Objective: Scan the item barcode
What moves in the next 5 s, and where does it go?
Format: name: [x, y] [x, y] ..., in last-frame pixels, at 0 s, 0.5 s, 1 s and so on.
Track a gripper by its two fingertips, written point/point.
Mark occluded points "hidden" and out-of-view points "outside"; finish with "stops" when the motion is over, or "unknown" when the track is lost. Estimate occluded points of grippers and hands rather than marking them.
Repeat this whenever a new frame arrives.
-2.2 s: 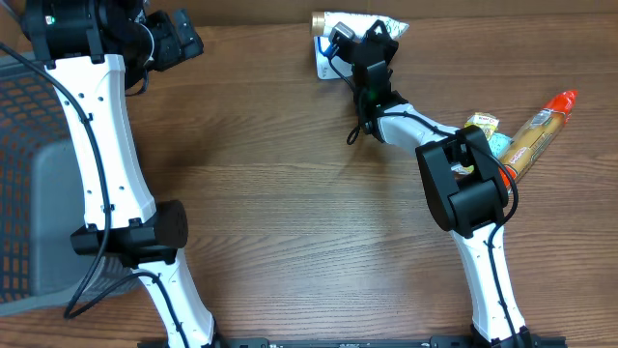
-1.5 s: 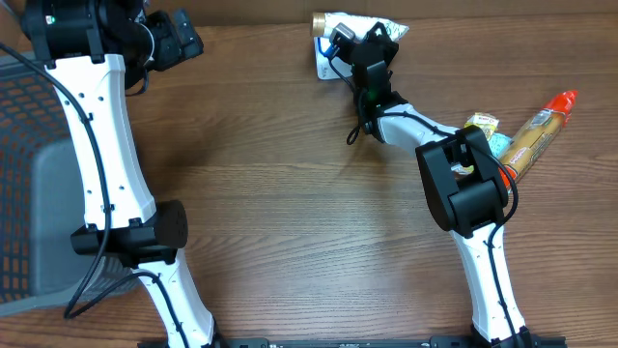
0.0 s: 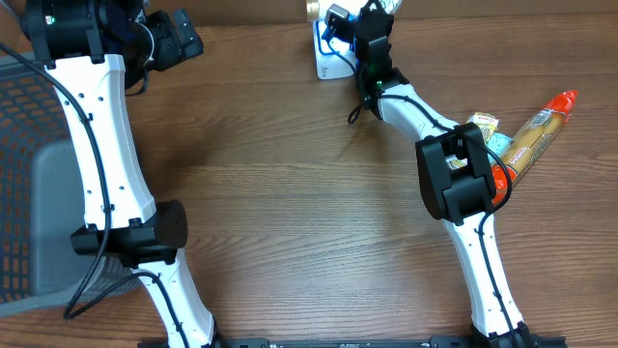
white tube with gold cap: [354, 8] [355, 8] hidden hidden [480, 73] [488, 132] [494, 144] stops
spaghetti pack with red ends: [528, 148] [528, 148] [528, 148] [528, 148] [528, 148] [528, 150] [546, 167] [552, 173] stops
robot's right gripper: [375, 4]/[375, 2] [376, 5]/[377, 4] [379, 1]/outside outside [463, 65]/[468, 65] [493, 138]/[497, 141] [486, 111]/[513, 131] [472, 69]/[524, 100] [505, 85]/[568, 108] [523, 63]/[598, 67] [483, 141]/[540, 139]

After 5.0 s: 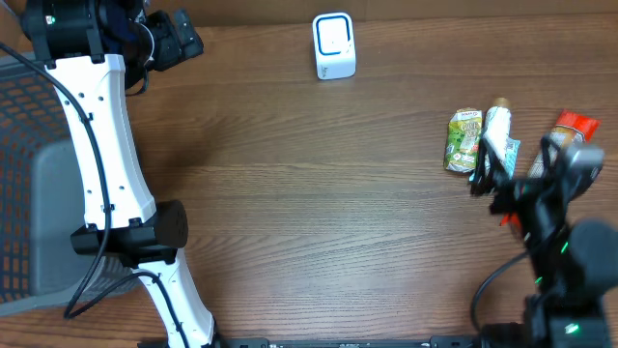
robot's left gripper: [149, 70]/[198, 44] [149, 70]/[198, 44] [149, 70]/[198, 45] [149, 70]/[198, 44] [149, 70]/[198, 44] [145, 44]/[196, 25] [166, 88]/[221, 92] [160, 171]/[218, 174] [165, 189]/[222, 193] [175, 200]/[229, 206] [177, 202]/[230, 207]
robot's right gripper: [483, 141]/[540, 139] [447, 193]/[496, 185] [448, 200]/[497, 192] stops

